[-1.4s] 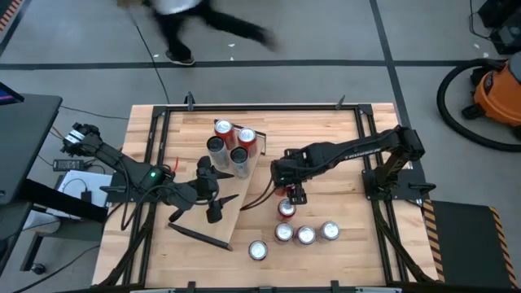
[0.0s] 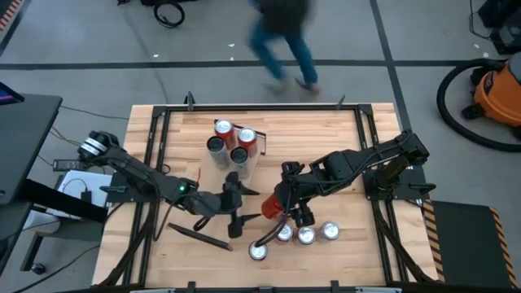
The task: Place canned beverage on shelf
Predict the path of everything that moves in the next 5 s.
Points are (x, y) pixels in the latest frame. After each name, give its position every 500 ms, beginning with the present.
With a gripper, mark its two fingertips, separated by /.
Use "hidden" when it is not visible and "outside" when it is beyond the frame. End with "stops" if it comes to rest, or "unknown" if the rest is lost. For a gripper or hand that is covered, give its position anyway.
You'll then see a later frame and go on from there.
red beverage can: (274, 205) (268, 205) (263, 204) (258, 203) (244, 199) (230, 195) stops
robot's left gripper: (259, 194)/(261, 214) (262, 197)/(263, 216) (263, 196)/(264, 215) (255, 194)/(255, 214) (240, 193)/(242, 212) (222, 187)/(226, 206) (219, 190)/(223, 208) (219, 190)/(223, 208) (215, 194)/(217, 213) (211, 199)/(212, 218) (209, 198)/(210, 217)
robot's right gripper: (284, 213)/(279, 191) (277, 215)/(271, 193) (273, 213)/(267, 191) (259, 212)/(254, 190) (241, 210)/(234, 189) (230, 201)/(224, 180) (233, 201)/(227, 180) (234, 205)/(227, 180) (232, 206)/(225, 181) (245, 205)/(240, 178) (273, 202)/(271, 177)

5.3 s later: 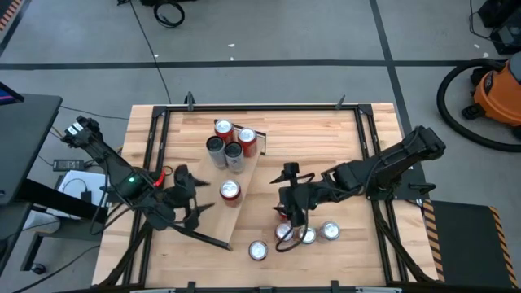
robot's left gripper: (211, 185)/(215, 204) (216, 177)/(223, 193) (220, 178)/(227, 194) (222, 178)/(229, 194) (222, 178)/(229, 194) (220, 179)/(227, 196) (212, 199)/(215, 218) (213, 189)/(218, 206) (214, 191)/(218, 208) (216, 193)/(220, 210) (214, 189)/(219, 205)
robot's right gripper: (273, 208)/(270, 184) (265, 205)/(261, 181) (264, 205)/(260, 181) (264, 204)/(261, 180) (264, 204)/(260, 181) (264, 204)/(260, 180) (263, 206)/(259, 183) (259, 207)/(254, 184) (262, 210)/(257, 186) (262, 213)/(256, 190) (253, 213)/(248, 191)

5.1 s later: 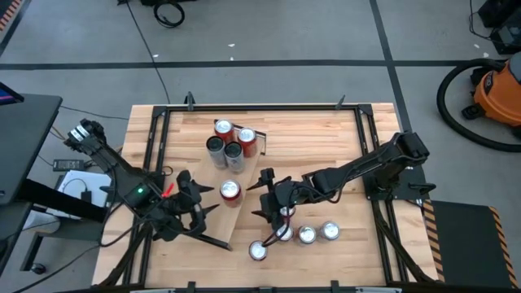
red beverage can: (231, 194) (231, 194) (230, 193) (227, 189) (225, 186) (225, 186) (225, 185) (224, 184) stops
robot's left gripper: (214, 189)/(219, 205) (213, 194)/(217, 210) (213, 191)/(218, 206) (212, 188)/(217, 204) (212, 187)/(218, 203) (213, 187)/(218, 203) (213, 187)/(218, 203) (214, 188)/(219, 204) (215, 193)/(219, 209) (221, 192)/(226, 208) (228, 198)/(230, 216)
robot's right gripper: (252, 212)/(247, 190) (247, 207)/(245, 184) (245, 221)/(239, 204) (238, 214)/(235, 196) (237, 211)/(235, 193) (237, 209)/(236, 192) (237, 209)/(235, 192) (233, 204)/(232, 191) (233, 204)/(232, 191) (233, 204)/(231, 190) (237, 202)/(237, 188)

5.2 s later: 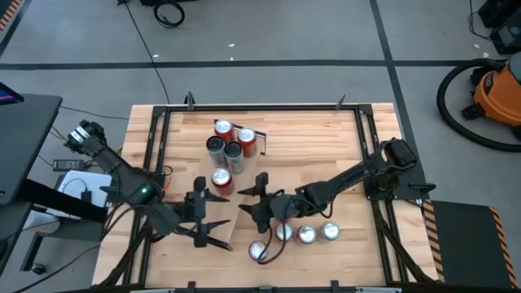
robot's left gripper: (229, 201)/(230, 220) (228, 205)/(228, 225) (224, 200)/(226, 220) (224, 200)/(226, 220) (228, 201)/(229, 221) (226, 224)/(223, 243) (214, 210)/(216, 228) (208, 196)/(213, 212) (211, 195)/(215, 213) (211, 199)/(213, 216) (202, 191)/(203, 204)
robot's right gripper: (239, 204)/(238, 190) (234, 198)/(232, 187) (229, 192)/(228, 180) (229, 191)/(229, 179) (238, 202)/(236, 188) (243, 200)/(241, 187) (240, 207)/(236, 193) (238, 209)/(235, 196) (245, 201)/(241, 187) (253, 203)/(248, 191) (263, 185)/(260, 171)

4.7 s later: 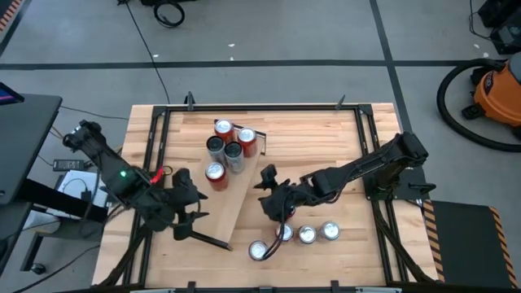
robot's left gripper: (208, 198)/(209, 213) (205, 184)/(207, 199) (196, 185)/(199, 203) (187, 172)/(192, 189) (190, 158)/(199, 173) (191, 154)/(200, 169) (192, 155)/(201, 170) (193, 155)/(201, 170) (189, 164)/(196, 180) (194, 166)/(200, 182) (193, 161)/(200, 178)
robot's right gripper: (258, 198)/(254, 186) (256, 192)/(253, 178) (239, 197)/(237, 184) (228, 190)/(226, 179) (226, 187)/(226, 174) (222, 193)/(221, 179) (227, 183)/(226, 170) (224, 195)/(222, 182) (225, 199)/(223, 186) (222, 200)/(221, 187) (219, 196)/(218, 182)

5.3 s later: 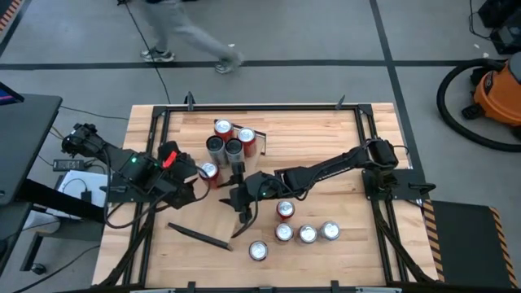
robot's left gripper: (191, 161)/(197, 178) (188, 166)/(194, 183) (190, 169)/(196, 185) (189, 174)/(197, 189) (191, 170)/(199, 186) (187, 166)/(197, 180) (190, 162)/(199, 176) (189, 159)/(199, 173) (186, 158)/(196, 171) (186, 164)/(196, 177) (187, 156)/(198, 169)
robot's right gripper: (219, 200)/(217, 187) (230, 200)/(229, 187) (229, 193)/(227, 182) (230, 197)/(227, 185) (227, 190)/(226, 178) (225, 188)/(224, 176) (223, 190)/(222, 178) (221, 194)/(220, 182) stops

